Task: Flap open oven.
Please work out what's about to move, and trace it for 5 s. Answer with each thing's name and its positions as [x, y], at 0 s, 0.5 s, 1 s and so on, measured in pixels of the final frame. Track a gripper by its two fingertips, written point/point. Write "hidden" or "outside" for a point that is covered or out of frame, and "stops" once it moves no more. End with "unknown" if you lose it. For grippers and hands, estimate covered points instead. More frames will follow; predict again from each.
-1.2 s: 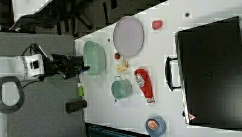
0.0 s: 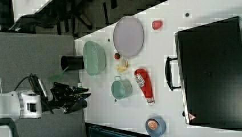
oven door with black handle: [180, 74] [180, 74] [180, 74] [180, 74] [180, 74] [180, 74] [178, 73] [176, 73] [173, 73] [171, 72] [170, 72]
black robot gripper: [91, 94]/[89, 89] [110, 89]/[107, 85] [130, 84]/[126, 81] [150, 80]/[146, 79] [170, 77]/[168, 76] [180, 77]/[177, 76] [178, 76]/[176, 75] [176, 75]/[174, 74] [170, 75]/[169, 74] [165, 75]/[163, 74] [156, 73]/[154, 72]

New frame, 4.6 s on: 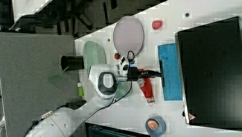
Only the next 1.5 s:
black robot gripper: [163, 75]/[162, 74] [153, 73]/[151, 71] [143, 70]/[141, 68] [132, 67]/[130, 66]

